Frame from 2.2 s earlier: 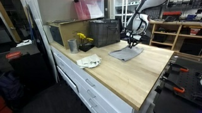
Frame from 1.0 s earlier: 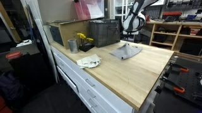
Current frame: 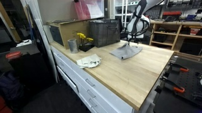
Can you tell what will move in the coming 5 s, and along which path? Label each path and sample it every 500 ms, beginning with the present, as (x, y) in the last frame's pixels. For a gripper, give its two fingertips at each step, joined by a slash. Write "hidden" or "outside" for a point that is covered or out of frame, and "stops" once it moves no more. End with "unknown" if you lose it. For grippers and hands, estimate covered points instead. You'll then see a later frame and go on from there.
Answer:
gripper: (137, 44)/(129, 44) (139, 45)/(131, 45) (137, 46)/(129, 46) (136, 43)/(129, 44) (137, 36)/(129, 38) (134, 35)/(126, 36) (132, 40)/(124, 40) (134, 42)/(127, 41) (130, 42)/(127, 42) (128, 42)/(127, 42) (124, 38)/(124, 38)

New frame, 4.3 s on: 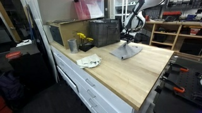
grey cloth: (126, 51) (126, 51) (125, 51) (125, 51) (125, 51) (125, 51) (125, 51) (126, 52) (129, 52) (138, 52) (142, 53)
gripper: (128, 42)/(127, 42) (127, 40)/(127, 40) (121, 36)/(121, 35) (121, 34)/(117, 32) (133, 41)/(125, 39) (142, 48)/(134, 45) (143, 50)/(138, 49) (140, 49)/(140, 49) (145, 50)/(145, 50) (161, 53)/(161, 53) (158, 55)/(158, 55)

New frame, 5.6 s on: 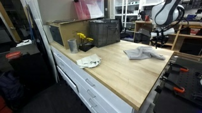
grey cloth: (143, 53) (143, 53) (143, 53) (143, 53) (143, 53) (144, 53) (142, 53) (136, 53) (129, 53) (127, 53) (126, 54)
gripper: (161, 48)/(157, 48) (150, 39)/(140, 39) (135, 43)/(126, 43) (132, 46)/(124, 47) (130, 49)/(124, 50) (127, 51)/(125, 52) (125, 49)/(124, 49) (114, 44)/(114, 44) (106, 45)/(106, 45) (108, 46)/(105, 46) (124, 45)/(118, 45)

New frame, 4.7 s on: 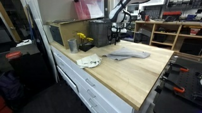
grey cloth: (126, 54) (126, 54) (126, 54) (126, 54) (127, 54) (128, 53) (132, 52) (134, 51) stops
gripper: (115, 45)/(110, 45) (130, 46)/(122, 46) (131, 47)/(124, 47) (130, 50)/(124, 50) (128, 50)/(125, 50) (133, 47)/(132, 47) (141, 46)/(141, 46) (144, 44)/(142, 44) (143, 44)/(137, 44) (141, 46)/(133, 46) (134, 48)/(126, 48)

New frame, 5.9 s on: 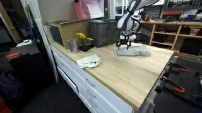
grey cloth: (134, 51) (134, 51) (134, 51) (132, 52) (128, 52) (127, 52) (129, 51) (133, 51) (137, 53) stops
gripper: (127, 50)/(119, 50) (125, 53)/(117, 54) (123, 54)/(120, 55) (118, 54)/(117, 54) (113, 49)/(112, 49) (120, 46)/(119, 46) (128, 46)/(127, 45) (140, 50)/(139, 49) (148, 54)/(145, 53) (149, 49)/(141, 46) (146, 43)/(137, 42)

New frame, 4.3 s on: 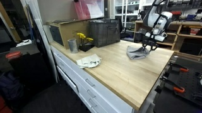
grey cloth: (138, 53) (138, 53) (138, 53) (138, 53) (138, 53) (138, 53) (138, 53) (139, 53) (138, 53) (135, 54) (133, 53)
gripper: (149, 53)/(144, 51) (148, 44)/(139, 42) (143, 45)/(134, 45) (140, 50)/(132, 50) (139, 54)/(131, 56) (137, 55)/(130, 58) (137, 57)/(131, 60) (136, 55)/(134, 56) (136, 53)/(135, 54) (134, 51)/(133, 52) (133, 46)/(133, 47)

